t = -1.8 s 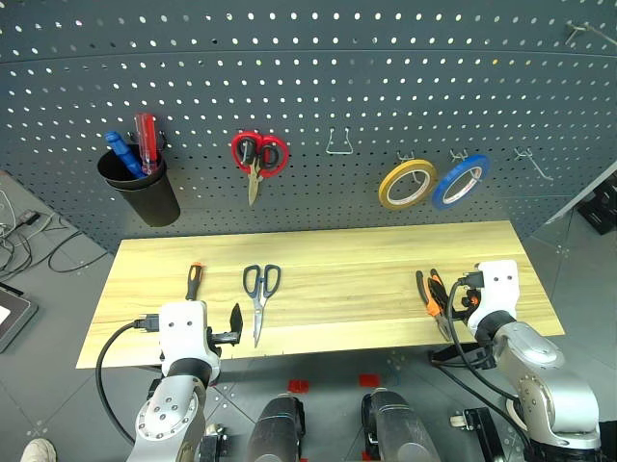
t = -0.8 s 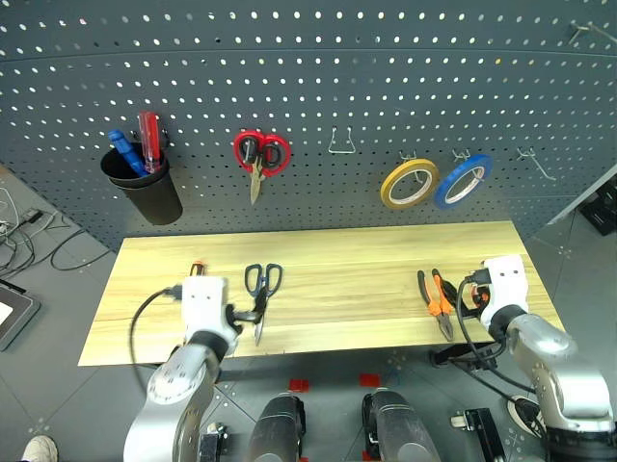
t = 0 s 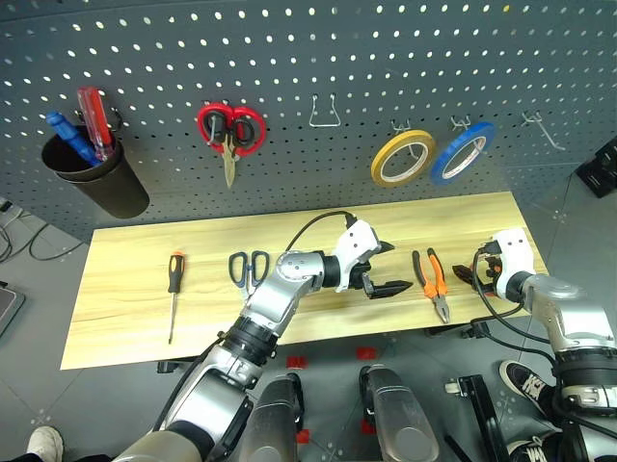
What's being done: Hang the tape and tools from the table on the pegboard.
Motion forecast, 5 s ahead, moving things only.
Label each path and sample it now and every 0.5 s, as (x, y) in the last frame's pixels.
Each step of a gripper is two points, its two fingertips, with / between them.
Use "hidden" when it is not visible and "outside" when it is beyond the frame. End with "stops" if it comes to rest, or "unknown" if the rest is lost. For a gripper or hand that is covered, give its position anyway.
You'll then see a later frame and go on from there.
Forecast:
red tape roll: hidden hidden hidden (527, 215) (538, 172) (515, 160) (498, 164) (513, 165) (526, 160) (536, 155) (547, 149)
orange and black pliers: (433, 283) (433, 277) (432, 277) (430, 279) (424, 287) (418, 289) (416, 289) (428, 291) (433, 288) (435, 284) (438, 279)
blue-handled scissors: (248, 286) (244, 281) (243, 282) (243, 286) (243, 297) (239, 304) (237, 307) (246, 300) (249, 292) (249, 286) (249, 280)
black and orange screwdriver: (174, 291) (169, 287) (167, 289) (168, 293) (170, 304) (167, 313) (165, 318) (174, 308) (175, 299) (174, 292) (173, 285)
left gripper: (395, 247)/(414, 283) (406, 246)/(420, 284) (406, 233)/(422, 272) (402, 215)/(423, 253) (394, 190)/(420, 225) (397, 176)/(426, 209) (378, 215)/(404, 250) (336, 271)/(359, 309) (328, 278)/(351, 314) (329, 271)/(354, 307) (330, 265)/(357, 299)
right gripper: (452, 268)/(493, 246) (463, 264)/(489, 250) (479, 251)/(493, 243) (496, 232)/(503, 226) (505, 187)/(511, 182) (485, 176)/(493, 171) (464, 232)/(494, 222) (418, 259)/(450, 242) (411, 262)/(440, 246) (416, 265)/(444, 249) (421, 267)/(447, 253)

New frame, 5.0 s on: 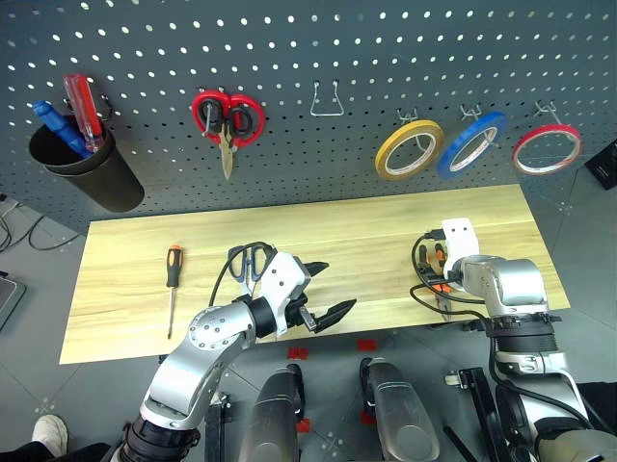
red tape roll: (547, 149) (547, 148) (542, 152) (534, 176) (527, 194) (524, 197) (527, 197) (529, 196) (537, 185) (551, 167) (564, 152)
orange and black pliers: (438, 279) (434, 273) (391, 242) (350, 133) (348, 72) (351, 97) (350, 116) (349, 136) (347, 129) (346, 103) (345, 83)
blue-handled scissors: (249, 280) (248, 280) (248, 282) (256, 293) (262, 301) (263, 303) (264, 303) (264, 303) (261, 296) (257, 285) (254, 277)
left gripper: (330, 265)/(357, 299) (328, 262)/(355, 297) (306, 255)/(341, 286) (260, 220)/(309, 243) (243, 180)/(298, 199) (247, 169)/(300, 188) (244, 184)/(296, 202) (240, 199)/(291, 216) (226, 241)/(276, 251) (218, 280)/(267, 285) (228, 284)/(270, 288)
right gripper: (421, 267)/(447, 253) (419, 259)/(441, 249) (373, 234)/(396, 224) (327, 124)/(365, 116) (324, 60)/(367, 52) (328, 91)/(370, 81) (330, 123)/(371, 108) (331, 155)/(372, 135) (331, 233)/(356, 199) (328, 308)/(335, 259) (324, 319)/(328, 269)

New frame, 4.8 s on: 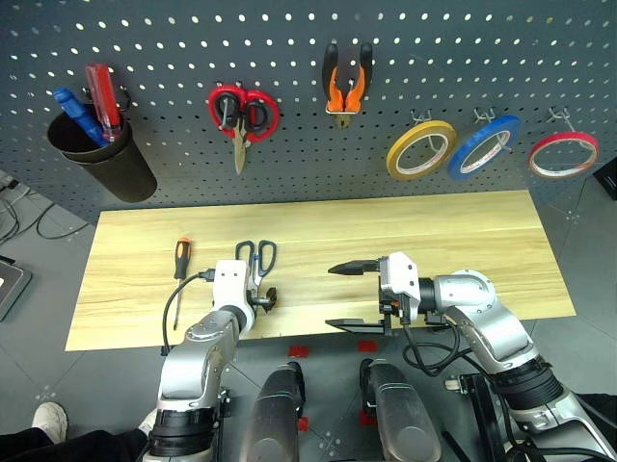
red tape roll: (563, 155) (565, 149) (563, 149) (559, 154) (540, 172) (535, 180) (531, 181) (528, 180) (529, 177) (549, 167) (554, 154)
orange and black pliers: (346, 85) (343, 82) (343, 81) (343, 86) (342, 112) (343, 122) (341, 125) (337, 126) (336, 122) (344, 103) (338, 86)
blue-handled scissors: (255, 277) (253, 276) (250, 277) (257, 272) (255, 223) (250, 191) (244, 179) (246, 171) (249, 160) (249, 143) (239, 134)
black and orange screwdriver: (180, 278) (179, 278) (179, 278) (178, 280) (183, 290) (186, 294) hidden hidden (182, 297) (181, 285) (173, 282)
left gripper: (227, 285)/(273, 290) (232, 284)/(264, 287) (242, 291)/(251, 292) (246, 288)/(255, 290) (240, 243)/(251, 247) (237, 213)/(249, 218) (223, 218)/(245, 221) (200, 244)/(247, 247) (154, 274)/(214, 274) (131, 261)/(185, 262) (149, 260)/(193, 260)
right gripper: (324, 321)/(328, 271) (324, 314)/(329, 266) (326, 304)/(332, 257) (338, 276)/(350, 231) (342, 238)/(363, 196) (341, 218)/(365, 177) (342, 217)/(366, 177) (340, 234)/(362, 191) (319, 274)/(332, 224) (285, 282)/(289, 227) (281, 269)/(291, 219)

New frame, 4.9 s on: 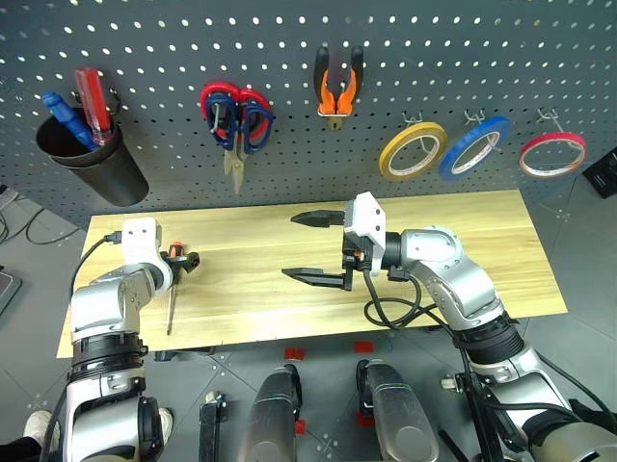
red tape roll: (552, 155) (560, 149) (562, 146) (559, 151) (546, 167) (540, 180) (541, 181) (539, 180) (536, 179) (535, 182) (531, 186)
orange and black pliers: (337, 88) (339, 79) (339, 75) (342, 78) (345, 100) (349, 118) (349, 118) (347, 118) (346, 118) (346, 121) (345, 128)
blue-handled scissors: (239, 136) (237, 128) (232, 123) (236, 124) (250, 140) (259, 153) (259, 153) (257, 154) (256, 154) (258, 156) (259, 162)
black and orange screwdriver: (174, 283) (172, 279) (173, 276) (188, 274) (205, 235) (131, 99) (105, 77) (114, 110) (133, 140) hidden hidden
left gripper: (147, 260)/(195, 260) (159, 262)/(185, 261) (168, 259)/(180, 258) (186, 256)/(200, 258) (202, 217)/(218, 221) (118, 77)/(143, 81) (89, 56)/(114, 59) (89, 88)/(120, 89) (90, 104)/(136, 100) (108, 104)/(184, 101) (170, 141)/(245, 136)
right gripper: (281, 270)/(290, 219) (281, 266)/(292, 216) (281, 264)/(292, 215) (295, 249)/(309, 202) (321, 215)/(343, 175) (307, 158)/(337, 123) (304, 146)/(336, 115) (306, 152)/(339, 122) (309, 160)/(342, 130) (314, 162)/(347, 132) (333, 187)/(364, 158)

